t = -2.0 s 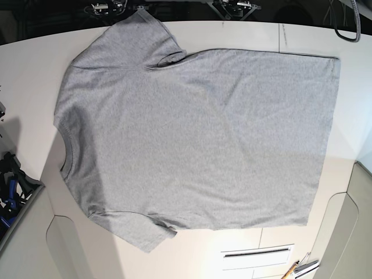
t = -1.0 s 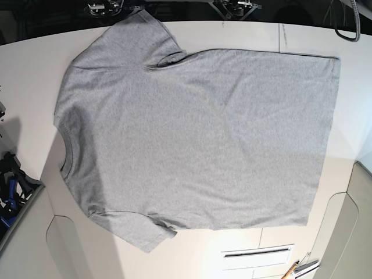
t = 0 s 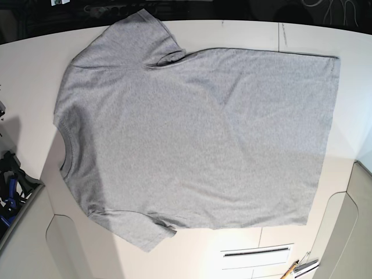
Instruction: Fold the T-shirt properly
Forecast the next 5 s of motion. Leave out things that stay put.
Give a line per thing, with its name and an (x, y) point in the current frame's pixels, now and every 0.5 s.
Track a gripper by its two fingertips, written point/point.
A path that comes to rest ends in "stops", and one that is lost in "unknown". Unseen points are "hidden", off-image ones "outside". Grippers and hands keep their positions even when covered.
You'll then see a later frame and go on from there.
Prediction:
grey T-shirt: (189, 135) (189, 135) (189, 135) (189, 135) (189, 135) (189, 135) (189, 135) (189, 134) (189, 134) (191, 127) (193, 122)
robot's left gripper: outside (283, 0)/outside (282, 18)/(273, 14) (282, 25)/(273, 21) (286, 38)/(278, 34) (340, 82)/(327, 80) (353, 78)/(348, 84) (338, 63)/(334, 67) (319, 61)/(317, 61) (333, 53)/(333, 54) (345, 60)/(345, 60)
robot's right gripper: outside (33, 54)/(33, 54) (40, 66)/(36, 58) (83, 62)/(76, 55) (85, 56)/(85, 56) (86, 56)/(85, 55) (86, 56)/(85, 55) (86, 56)/(85, 55) (86, 56)/(85, 55) (78, 55)/(78, 54) (80, 40)/(79, 40)

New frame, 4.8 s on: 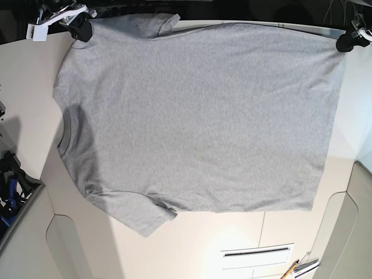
grey T-shirt: (193, 117) (192, 130) (192, 142) (192, 142) (192, 142) (192, 142) (192, 143) (193, 144) (194, 145) (194, 145) (194, 142)
robot's left gripper: (337, 52)/(337, 52) (341, 87)/(340, 87) (338, 99)/(337, 99) (340, 99)/(339, 99) (350, 102)/(341, 102) (351, 104)/(342, 103) (351, 104)/(342, 103) (351, 104)/(342, 104) (351, 104)/(342, 104) (348, 115)/(343, 114) (311, 99)/(311, 99)
robot's right gripper: (80, 36)/(79, 36) (81, 82)/(81, 82) (87, 118)/(87, 118) (90, 123)/(90, 123) (78, 133)/(63, 129) (99, 56)/(85, 52) (127, 59)/(121, 58) (131, 94)/(131, 94) (144, 166)/(135, 167) (119, 156)/(118, 156) (75, 114)/(75, 114)

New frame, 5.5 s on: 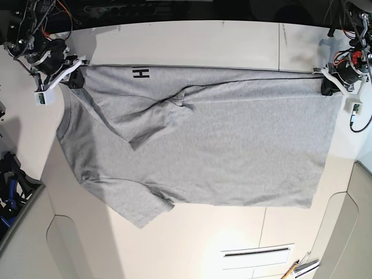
grey T-shirt: (194, 138) (192, 121) (193, 109) (196, 104) (197, 103) (197, 103) (197, 103) (198, 103) (198, 104) (199, 105) (200, 100)
robot's left gripper: (310, 82)/(310, 82) (304, 59)/(303, 59) (306, 38)/(306, 38) (333, 63)/(332, 63) (339, 80)/(326, 75) (338, 79)/(325, 75) (345, 107)/(333, 105) (340, 176)/(328, 180) (322, 172)/(308, 175) (316, 175)/(315, 175) (329, 169)/(328, 169)
robot's right gripper: (74, 79)/(74, 79) (65, 60)/(65, 60) (64, 62)/(64, 62) (55, 90)/(55, 90) (33, 170)/(18, 169) (86, 162)/(72, 160) (96, 159)/(95, 159) (95, 159)/(94, 159) (95, 159)/(94, 159) (96, 159)/(95, 159) (85, 163)/(84, 163)

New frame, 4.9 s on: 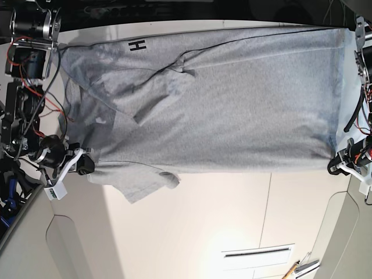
grey T-shirt: (199, 105) (198, 83) (195, 75) (195, 74) (196, 74) stops
robot's left gripper: (327, 174)/(326, 175) (344, 138)/(343, 138) (339, 105)/(338, 105) (348, 114)/(343, 115) (349, 116)/(344, 118) (349, 117)/(344, 118) (348, 117)/(344, 118) (350, 93)/(342, 96) (331, 81)/(325, 84) (328, 78)/(322, 81) (322, 82)/(322, 82)
robot's right gripper: (88, 171)/(86, 172) (75, 126)/(74, 127) (69, 99)/(68, 99) (68, 142)/(55, 146) (115, 145)/(102, 148) (127, 139)/(127, 139) (156, 74)/(155, 75) (148, 79)/(131, 89) (105, 99)/(88, 104) (106, 99)/(88, 104) (101, 99)/(84, 104)

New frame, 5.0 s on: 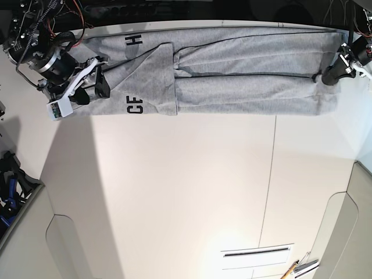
grey T-shirt: (199, 72) (177, 73) (156, 73) (152, 73) (158, 73) (158, 73) (153, 72) stops
robot's left gripper: (322, 82)/(322, 82) (276, 90)/(275, 89) (199, 83)/(198, 82) (185, 90)/(178, 80) (245, 106)/(235, 94) (187, 94)/(178, 80) (176, 107)/(164, 89) (238, 106)/(224, 95) (217, 100)/(204, 89) (192, 77)/(191, 76) (180, 85)/(179, 84)
robot's right gripper: (101, 99)/(84, 104) (62, 99)/(45, 100) stops

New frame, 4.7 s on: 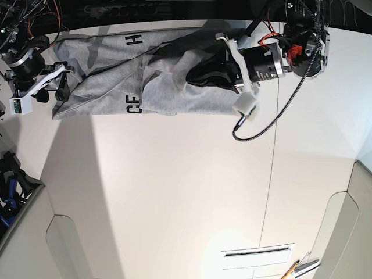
robot's left gripper: (185, 75)/(184, 74) (192, 92)/(191, 91) (169, 82)/(168, 80) (163, 63)/(162, 61) (157, 57)/(155, 48) (136, 75)/(131, 61) (176, 63)/(174, 61) (171, 32)/(171, 31) (120, 40)/(120, 39) (150, 80)/(144, 64) (152, 85)/(146, 69)
robot's right gripper: (60, 102)/(43, 101) (60, 102)/(43, 102) (60, 103)/(43, 102) (60, 104)/(43, 103) (59, 104)/(43, 104) (59, 105)/(42, 105) (59, 105)/(42, 105) (59, 105)/(42, 105) (59, 105)/(42, 105) (40, 97)/(22, 95) (71, 86)/(59, 83)

